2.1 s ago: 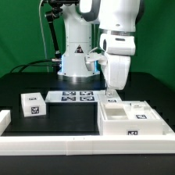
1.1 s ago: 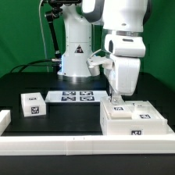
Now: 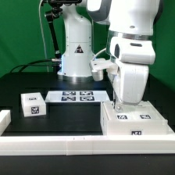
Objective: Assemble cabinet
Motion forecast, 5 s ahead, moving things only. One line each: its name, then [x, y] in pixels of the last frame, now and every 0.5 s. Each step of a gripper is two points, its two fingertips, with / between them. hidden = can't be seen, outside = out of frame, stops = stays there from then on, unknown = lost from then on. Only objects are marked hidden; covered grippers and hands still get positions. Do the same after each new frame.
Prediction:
gripper: [117, 110]/[117, 109] [119, 110]/[117, 106] [113, 99]/[113, 91] [108, 94]/[107, 88] [98, 89]/[109, 87] [100, 90]/[111, 88] [92, 92]/[114, 89] [96, 94]/[125, 91] [104, 98]/[135, 95] [106, 108]/[136, 105] [106, 109]/[136, 106]

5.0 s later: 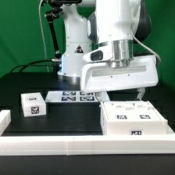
white cabinet door: [119, 111] [119, 111] [119, 111] [119, 111] [118, 109] [117, 106] [117, 104] [118, 102] [120, 100] [121, 100] [122, 100]
white cabinet door: [141, 111] [141, 111] [141, 111] [141, 111] [141, 109] [140, 106] [140, 104] [142, 101] [144, 100] [145, 100] [147, 100]
white cabinet body: [133, 119] [133, 119] [133, 119] [133, 119] [132, 117] [131, 115] [130, 112] [131, 108] [132, 105] [132, 105] [134, 103]
gripper: [106, 109]/[136, 106] [103, 116]/[133, 113] [105, 116]/[135, 113] [109, 117]/[135, 114] [121, 118]/[124, 118] [122, 118]/[122, 118] [121, 102]/[122, 102] [124, 87]/[124, 87] [125, 85]/[125, 85] [125, 81]/[125, 81] [129, 75]/[129, 75]

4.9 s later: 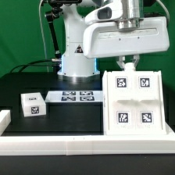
white cabinet door: [122, 100] [123, 100] [122, 100] [123, 104] [123, 113] [122, 112] stops
white cabinet door: [147, 100] [147, 100] [147, 100] [148, 104] [149, 113] [148, 112] stops
white cabinet body: [133, 103] [134, 102] [134, 102] [134, 104] [135, 109] stops
gripper: [129, 75]/[129, 75] [129, 75]/[129, 75] [133, 71]/[134, 71] [127, 71]/[127, 71] [134, 73]/[134, 73] [128, 74]/[140, 72] [89, 86]/[118, 82] [65, 89]/[95, 85] [50, 91]/[79, 86] [21, 93]/[50, 88] [18, 96]/[47, 90]

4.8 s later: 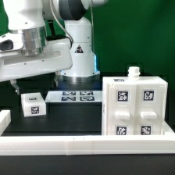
white cabinet top block: [33, 104] [33, 104] [33, 104] [33, 104] [34, 104] [42, 92] [63, 72] [79, 64] [93, 59] [106, 53] [119, 51]
gripper: [21, 94]/[51, 88] [15, 98]/[43, 92] [15, 103]/[43, 97] [18, 107]/[44, 101] [22, 106]/[41, 102] [27, 98]/[46, 93] [49, 76]/[68, 71] [65, 72]/[86, 68] [77, 65]/[97, 61] [96, 52]/[117, 48] [102, 53]/[124, 49]

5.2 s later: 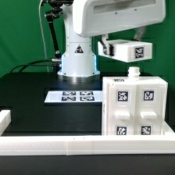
white cabinet top block: [125, 51] [131, 52] [135, 58] [136, 60] [138, 65] [138, 66] [136, 66] [136, 67] [133, 67] [131, 67] [133, 67]
gripper: [112, 54]/[134, 48] [116, 55]/[139, 50] [121, 61]/[143, 55] [121, 64]/[143, 58] [124, 70]/[145, 63] [122, 73]/[143, 67] [122, 73]/[143, 67] [120, 73]/[144, 67] [118, 72]/[145, 70] [120, 71]/[146, 71] [122, 70]/[145, 72]

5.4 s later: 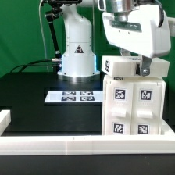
white cabinet top block: [135, 67] [133, 67] [132, 68] stops
gripper: [129, 69]/[142, 74] [136, 67]/[144, 73] [134, 51]/[147, 57] [132, 52]/[158, 54] [131, 52]/[173, 48] [129, 55]/[170, 49] [130, 58]/[157, 52] [134, 61]/[148, 55] [133, 69]/[137, 62] [131, 77]/[136, 69] [131, 76]/[135, 70]

